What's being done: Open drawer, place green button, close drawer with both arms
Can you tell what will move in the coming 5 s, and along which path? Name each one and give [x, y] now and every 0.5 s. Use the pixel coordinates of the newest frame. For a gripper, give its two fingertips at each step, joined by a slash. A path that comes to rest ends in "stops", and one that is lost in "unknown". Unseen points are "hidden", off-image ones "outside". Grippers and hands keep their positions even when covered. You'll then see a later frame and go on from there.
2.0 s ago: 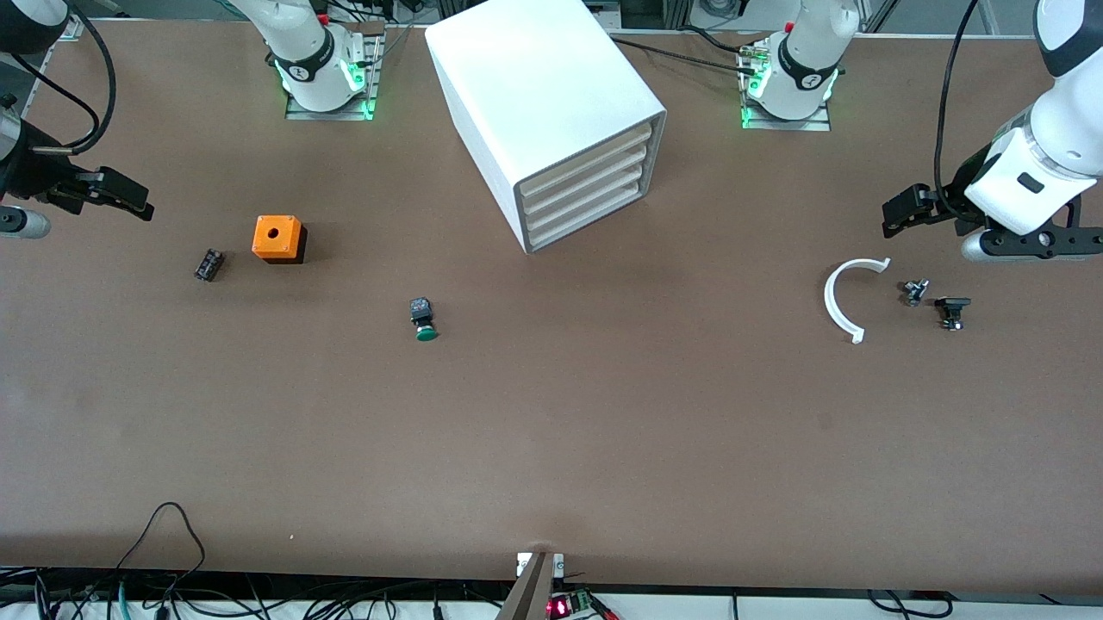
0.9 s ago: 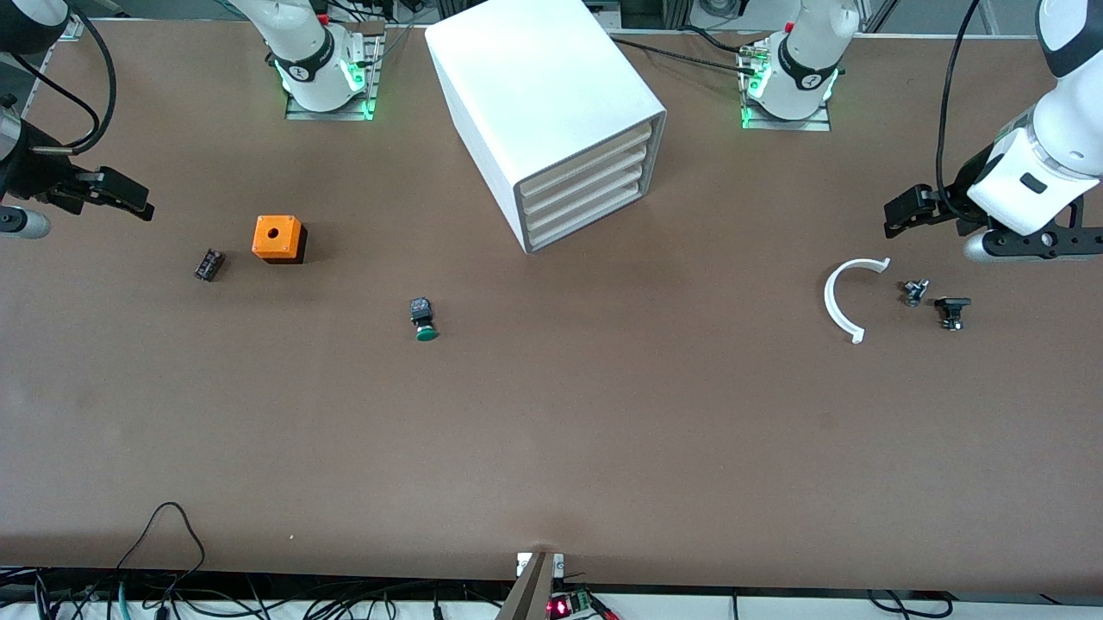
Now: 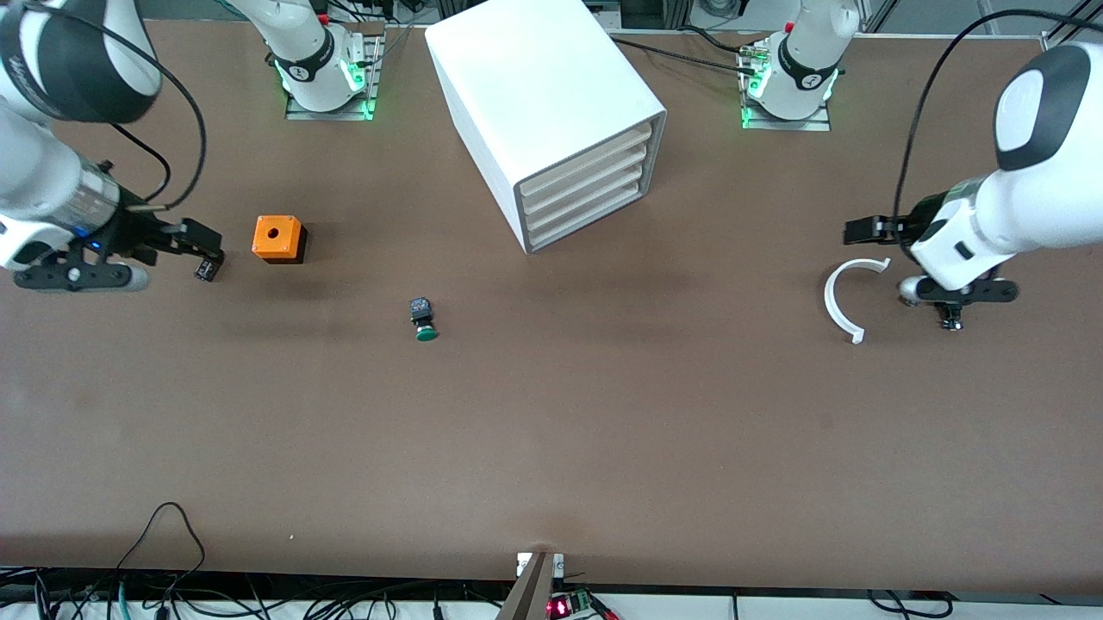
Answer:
green push button: [422, 319] [422, 319] [422, 319] [422, 319] [422, 319] [422, 319] [422, 319] [422, 336] [436, 350] [494, 315] [557, 273]
white drawer: [560, 181] [560, 181] [560, 181] [560, 181] [561, 182] [590, 211] [606, 229] stops
robot's left gripper: [847, 238]/[904, 239] [700, 255]/[737, 255] [625, 209]/[651, 214] [603, 190]/[629, 198] [601, 187]/[611, 190] [644, 242]/[653, 245] [655, 271]/[675, 275] [738, 303]/[772, 313] [888, 228]/[951, 249] [953, 205]/[1024, 210] [947, 209]/[1018, 214]
robot's right gripper: [156, 259]/[216, 259] [247, 304]/[302, 299] [337, 311]/[386, 295] [378, 315]/[420, 294] [389, 314]/[429, 293] [393, 312]/[434, 296] [402, 310]/[430, 301] [407, 322]/[426, 316] [410, 348]/[430, 336] [509, 311]/[519, 291] [582, 257]/[583, 238]

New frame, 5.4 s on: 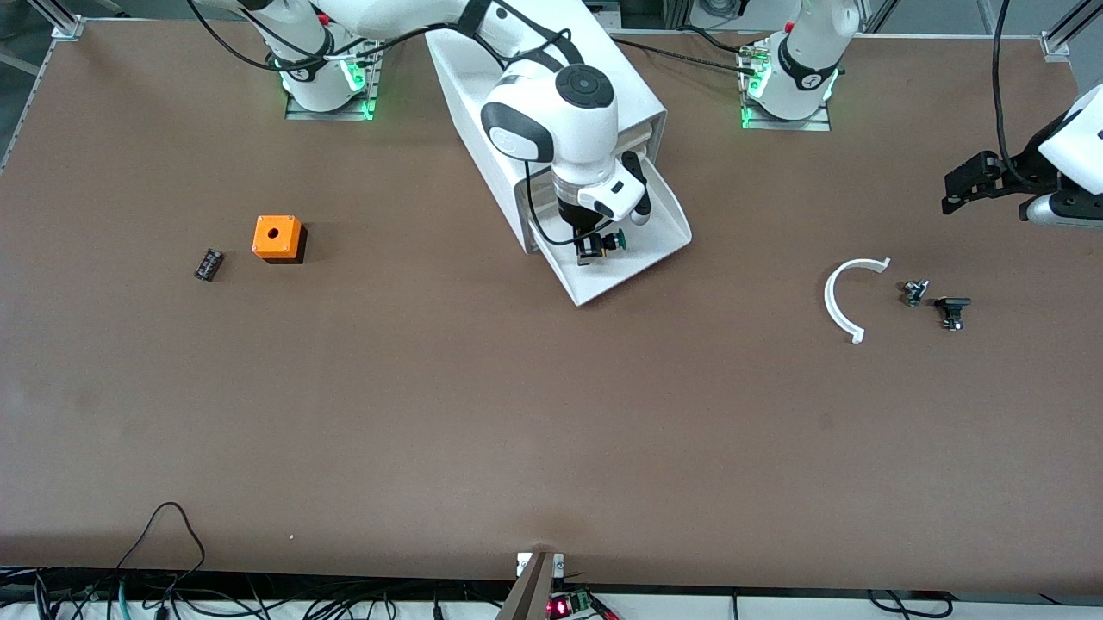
white drawer: [607, 229] [607, 229] [607, 229] [607, 229] [607, 229] [607, 229] [607, 229] [607, 229] [589, 211] [569, 190] [561, 182]
robot's left gripper: [946, 208]/[1017, 215] [945, 208]/[1016, 215] [945, 208]/[1017, 215] [946, 208]/[1017, 215] [932, 220]/[1000, 226] [838, 285]/[891, 285] [691, 303]/[734, 291] [642, 284]/[684, 276] [626, 262]/[668, 257] [606, 222]/[648, 222] [596, 207]/[639, 209]
robot's right gripper: [583, 264]/[579, 246] [582, 250]/[576, 233] [591, 247]/[584, 231] [593, 254]/[586, 226] [602, 263]/[607, 219] [472, 315]/[512, 268] [338, 342]/[398, 331] [153, 315]/[218, 333] [63, 272]/[134, 282] [76, 223]/[144, 231] [78, 215]/[145, 221]

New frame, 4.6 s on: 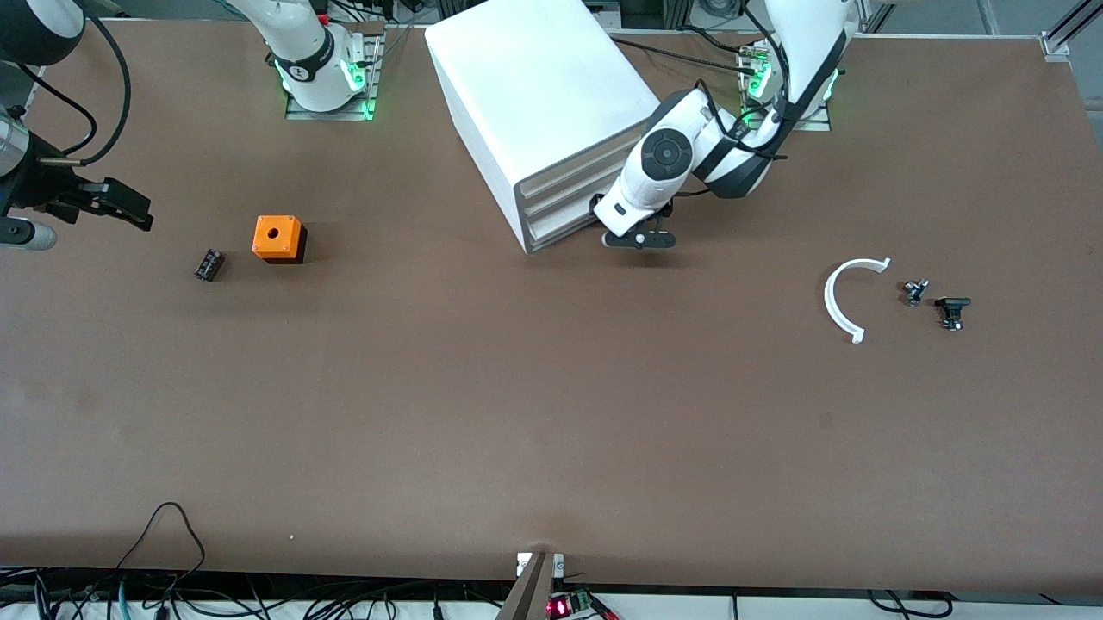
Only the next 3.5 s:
robot's left gripper: [601, 214]/[644, 215] [596, 207]/[639, 209] [606, 222]/[650, 223] [702, 281]/[750, 271] [837, 220]/[900, 221] [919, 190]/[983, 189] [889, 198]/[954, 200] [883, 203]/[948, 206]

